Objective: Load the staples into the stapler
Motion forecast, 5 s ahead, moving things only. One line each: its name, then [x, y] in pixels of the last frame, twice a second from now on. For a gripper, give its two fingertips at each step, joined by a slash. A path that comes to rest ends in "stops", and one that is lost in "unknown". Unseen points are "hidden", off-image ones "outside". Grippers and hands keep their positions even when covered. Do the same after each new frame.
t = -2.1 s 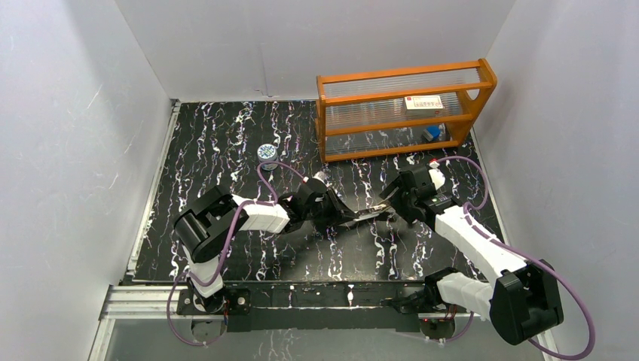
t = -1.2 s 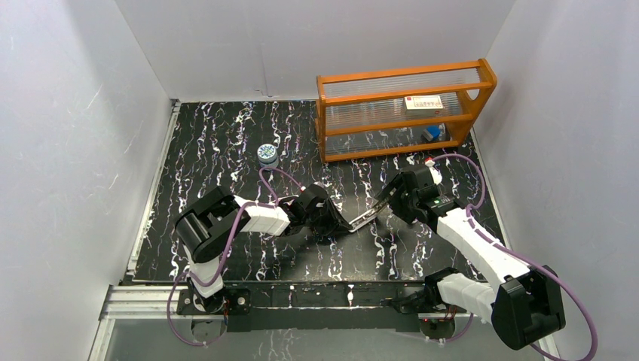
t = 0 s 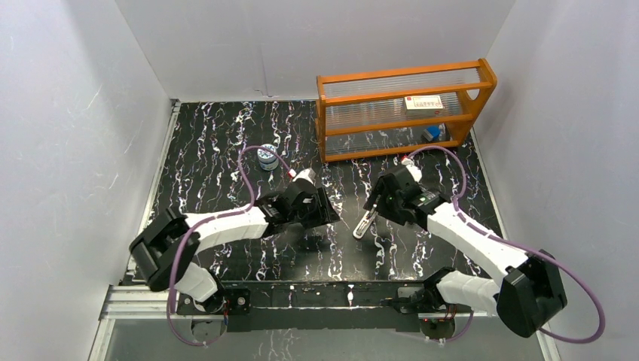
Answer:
long white stapler: [370, 215] [370, 215] [370, 215] [369, 215] [357, 202] [351, 192] stops
robot's left gripper: [326, 221]/[339, 218] [291, 208]/[319, 209] stops
robot's right gripper: [366, 206]/[386, 215] [365, 210]/[381, 217] [365, 212]/[378, 217] [367, 214]/[373, 216] [356, 200]/[361, 200] [348, 194]/[354, 193] [341, 192]/[354, 190] [345, 184]/[366, 183] [412, 202]/[434, 213] [408, 211]/[423, 218] [413, 218]/[419, 221]

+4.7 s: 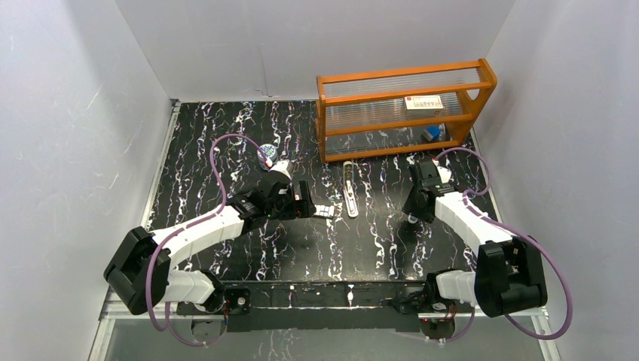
small light blue stapler: [414, 214] [414, 214] [391, 217] [375, 219] [370, 215] [368, 212] [369, 213] [367, 215] [365, 218] [367, 214] [370, 210]
robot's left gripper: [290, 211]/[315, 209] [292, 211]/[317, 209] [301, 216]/[325, 213] [332, 224]/[349, 219] [351, 221]/[364, 218] [360, 222]/[366, 221] [360, 220]/[362, 221] [351, 230]/[353, 231] [352, 232]/[353, 233] [362, 217]/[364, 217] [365, 216]/[367, 216]
robot's right gripper: [410, 213]/[421, 218] [413, 218]/[419, 220] [394, 212]/[400, 215] [371, 221]/[375, 225] [367, 220]/[370, 224] [366, 221]/[370, 224] [367, 221]/[370, 224] [375, 214]/[378, 217] [375, 210]/[380, 215] [365, 206]/[379, 217] [370, 200]/[379, 208]

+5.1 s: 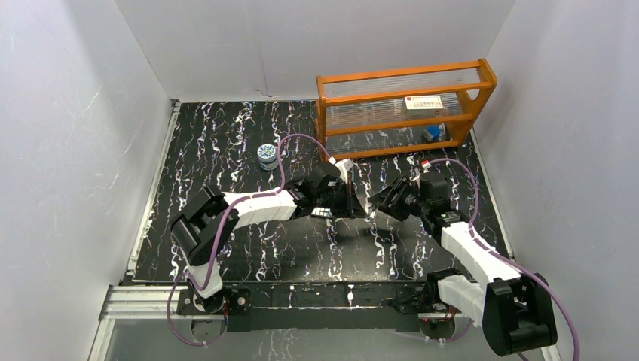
robot's left gripper: [365, 216]/[367, 216] [363, 218]/[367, 218] [341, 216]/[353, 215] [304, 203]/[324, 202] [297, 209]/[318, 209] [296, 210]/[317, 209] [296, 210]/[316, 209] [285, 211]/[306, 209] [272, 218]/[292, 217] [275, 221]/[295, 221] [275, 223]/[295, 223]
robot's right gripper: [370, 198]/[379, 206] [370, 201]/[375, 205] [370, 205]/[376, 208] [373, 200]/[381, 202] [375, 202]/[382, 203] [375, 205]/[383, 206] [372, 202]/[386, 204] [351, 200]/[361, 201] [319, 205]/[322, 205] [320, 205]/[326, 206] [321, 206]/[328, 207]

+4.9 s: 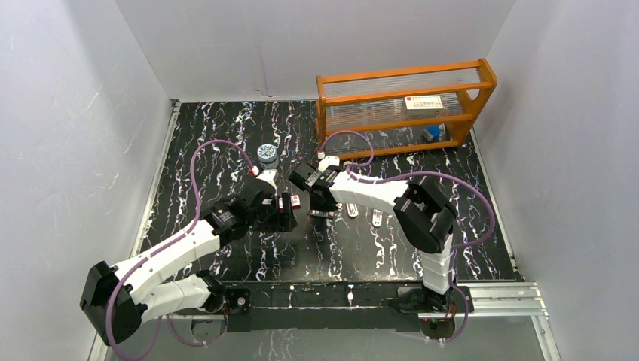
robot's right gripper: [322, 206]/[327, 207] [328, 209]/[334, 210] [326, 208]/[332, 209] [327, 207]/[332, 208] [328, 207]/[333, 207] [327, 207]/[331, 207] [328, 207]/[330, 207] [323, 204]/[332, 204] [320, 203]/[325, 203] [319, 205]/[326, 205] [330, 196]/[335, 196]

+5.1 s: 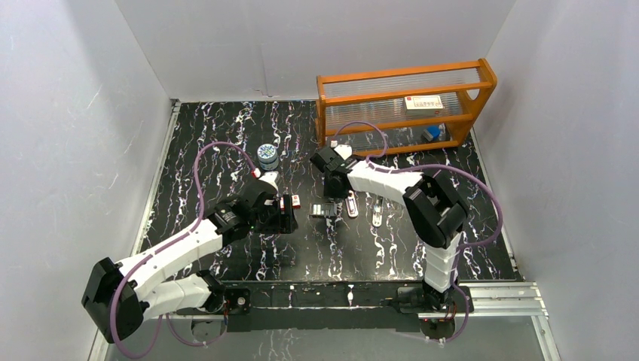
robot's right gripper: [331, 196]/[336, 196] [329, 199]/[334, 199] [330, 214]/[334, 214] [328, 211]/[334, 210] [322, 216]/[325, 215] [320, 217]/[326, 216] [319, 215]/[327, 213] [319, 216]/[327, 213] [320, 215]/[325, 214] [318, 208]/[323, 207] [346, 234]/[351, 232]

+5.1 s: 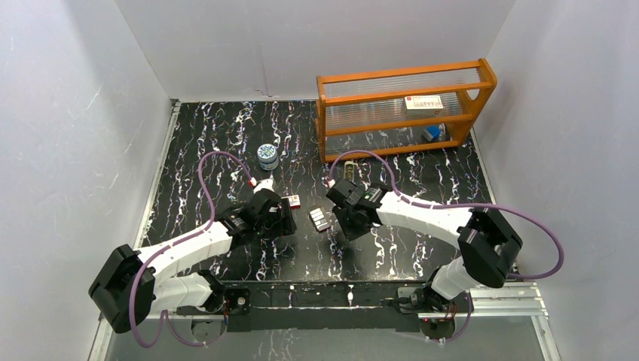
robot's right gripper: [348, 239]/[353, 237] [348, 251]/[353, 248] [343, 244]/[357, 240] [347, 248]/[360, 249] [351, 251]/[359, 252] [353, 253]/[363, 253] [352, 249]/[360, 248] [353, 249]/[360, 248] [356, 247]/[359, 247] [357, 247]/[359, 247] [351, 244]/[360, 243]

